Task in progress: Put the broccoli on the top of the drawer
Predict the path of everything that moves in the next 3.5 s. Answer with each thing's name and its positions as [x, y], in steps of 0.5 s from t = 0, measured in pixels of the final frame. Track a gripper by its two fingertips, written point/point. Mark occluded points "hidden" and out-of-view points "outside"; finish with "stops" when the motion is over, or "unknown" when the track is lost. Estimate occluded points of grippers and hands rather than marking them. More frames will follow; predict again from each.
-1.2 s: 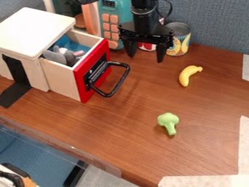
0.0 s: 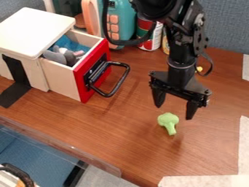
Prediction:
green toy broccoli: [168, 122] [168, 122] [169, 121] [142, 92] [99, 46] [54, 11] [26, 18] [24, 20]
black robot gripper: [158, 107]/[188, 119] [153, 116]/[183, 129] [154, 120]/[180, 131] [129, 92]/[152, 100] [85, 47]/[110, 53] [42, 14]/[66, 16] [13, 20]/[36, 21] [7, 20]/[32, 20]

